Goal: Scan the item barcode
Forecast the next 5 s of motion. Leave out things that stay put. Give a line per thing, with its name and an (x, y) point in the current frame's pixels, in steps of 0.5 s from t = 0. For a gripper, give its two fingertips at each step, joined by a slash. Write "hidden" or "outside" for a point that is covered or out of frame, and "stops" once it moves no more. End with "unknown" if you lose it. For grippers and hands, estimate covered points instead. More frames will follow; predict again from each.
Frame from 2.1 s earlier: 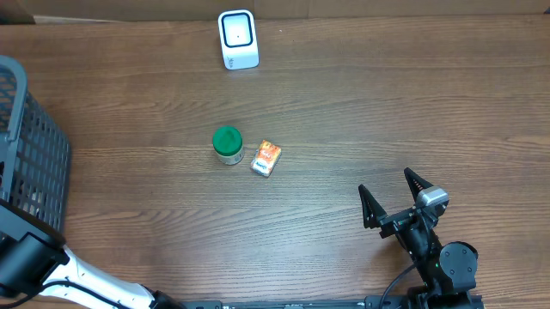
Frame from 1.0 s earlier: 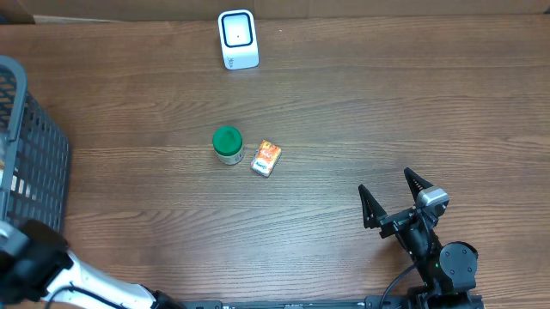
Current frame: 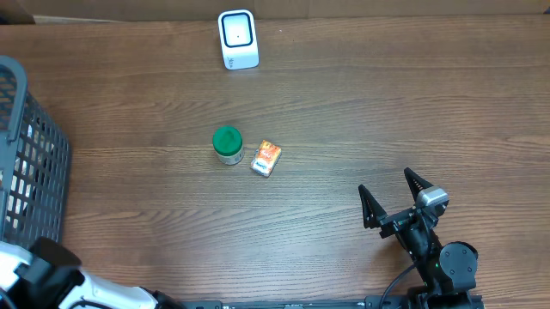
white and brown snack pouch: (15, 172) (15, 172) (16, 172) (19, 172) (26, 172) (27, 172) (26, 170) (7, 150) hidden (7, 73) (118, 66)
robot's left gripper: outside outside outside outside/(25, 158) (8, 187)/(38, 159) (27, 175)/(32, 170) (27, 184)/(32, 179) outside outside outside (105, 56)/(106, 56)

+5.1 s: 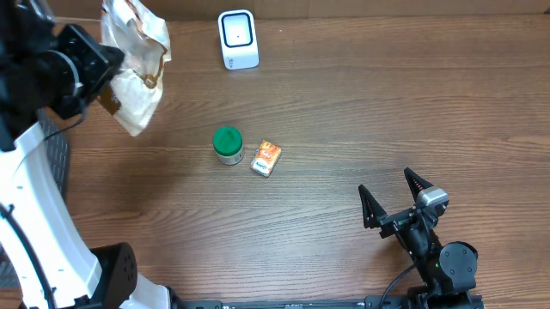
white and brown snack pouch: (133, 65) (146, 137) (175, 157) (185, 163) (193, 169) (195, 173) stops
robot's left gripper: (115, 64)/(115, 64) (142, 137)/(142, 137) (168, 155)/(168, 155) (184, 165)/(184, 164) (184, 167)/(185, 164) (174, 186)/(191, 149) (115, 102)/(158, 71) outside/(12, 68) outside outside outside

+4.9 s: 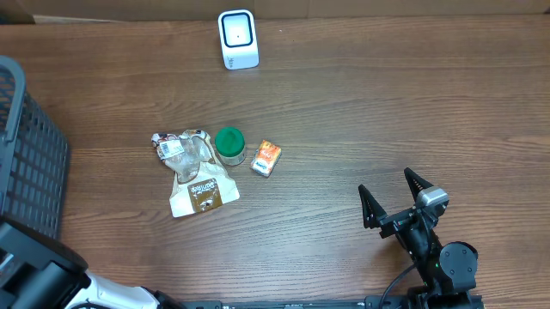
light teal wipes packet: hidden hidden hidden hidden hidden hidden hidden hidden hidden (24, 82) (160, 105)
robot's left gripper: outside outside outside outside outside outside outside outside outside outside (189, 114)/(189, 113)

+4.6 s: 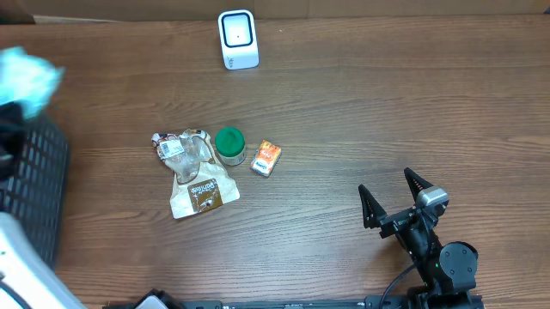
light teal wipes packet: (24, 82) (194, 111) (283, 150) (301, 173) stops
robot's left gripper: (22, 111)/(22, 111) (215, 118)/(215, 118) (276, 153)/(276, 153) (287, 168)/(289, 168) (275, 164)/(293, 162) (236, 108)/(256, 104) (133, 101)/(159, 89) (2, 144)/(28, 109) outside outside outside

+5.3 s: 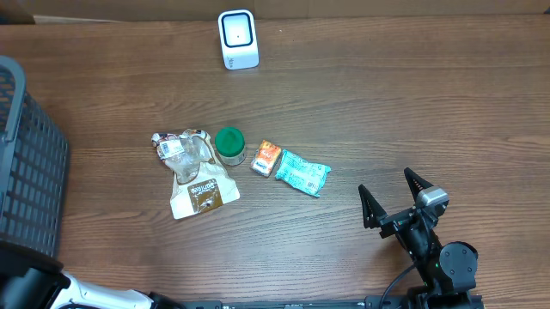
small teal tissue pack: hidden hidden hidden hidden hidden hidden hidden (12, 85) (150, 108) (243, 144) (255, 159)
robot's left gripper: outside outside outside outside outside outside outside outside (163, 121)/(163, 121) (254, 152)/(255, 152) (261, 167)/(261, 167)

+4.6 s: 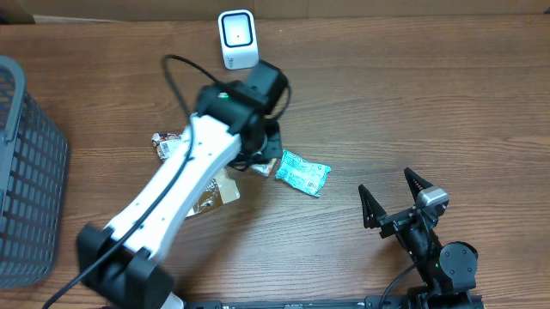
small teal tissue pack: (258, 151) (254, 161) (250, 171) (247, 179) stops
robot's left gripper: (262, 158)/(262, 158) (259, 166)/(260, 166) (246, 149)/(268, 150) (182, 94)/(222, 87) (117, 88)/(154, 79) (106, 92)/(154, 81) stops
robot's right gripper: (362, 188)/(402, 170) (362, 188)/(402, 170) (362, 188)/(402, 170) (362, 188)/(402, 170) (362, 188)/(402, 170) (362, 188)/(402, 170) (362, 188)/(402, 170) (361, 192)/(399, 175) (361, 166)/(401, 153) (332, 132)/(361, 130) (286, 174)/(308, 168)

